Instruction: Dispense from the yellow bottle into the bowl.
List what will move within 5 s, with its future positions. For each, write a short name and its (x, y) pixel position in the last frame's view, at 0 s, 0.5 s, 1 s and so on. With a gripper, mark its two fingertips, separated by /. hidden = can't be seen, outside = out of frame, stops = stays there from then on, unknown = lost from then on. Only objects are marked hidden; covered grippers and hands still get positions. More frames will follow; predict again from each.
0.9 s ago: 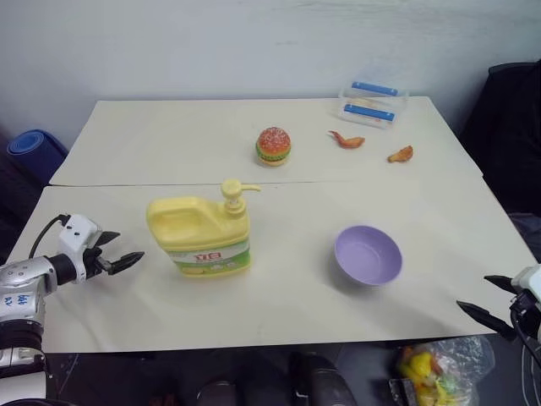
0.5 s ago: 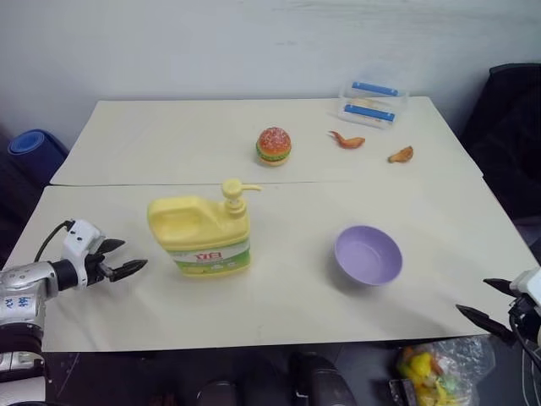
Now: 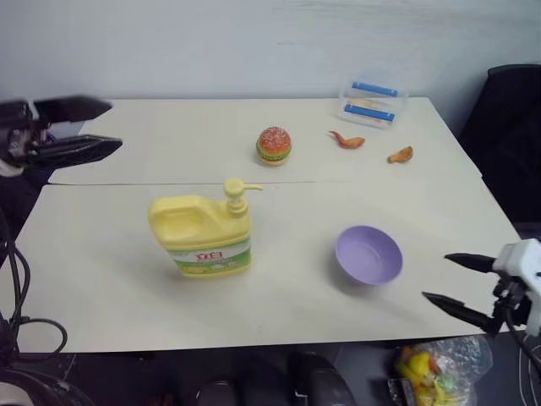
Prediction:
purple bowl: (368, 255) (368, 255) (372, 255) (372, 254) (327, 211) (285, 183) (269, 188) (262, 190) (260, 190) (259, 191) (258, 196)
yellow bottle pump head: (236, 189) (236, 189) (236, 189) (236, 189) (231, 187) (224, 186) (221, 186) (219, 187) (219, 188) (219, 192) (216, 193)
left gripper: (113, 106)/(123, 142) (211, 235)/(189, 293) (217, 231)/(197, 286) (229, 201)/(210, 259) (222, 126)/(214, 168) (221, 123)/(220, 138) (224, 160)/(223, 164) (219, 172)/(217, 177) (218, 178)/(217, 182) (219, 184)/(217, 188) (223, 174)/(221, 180)
right gripper: (444, 256)/(421, 293) (368, 264)/(350, 299) (355, 272)/(348, 284) (354, 272)/(349, 277) (320, 231)/(315, 238) (289, 205)/(285, 215) (279, 211)/(276, 222) (276, 213)/(273, 225) (275, 213)/(273, 225) (275, 214)/(272, 227) (275, 219)/(273, 232)

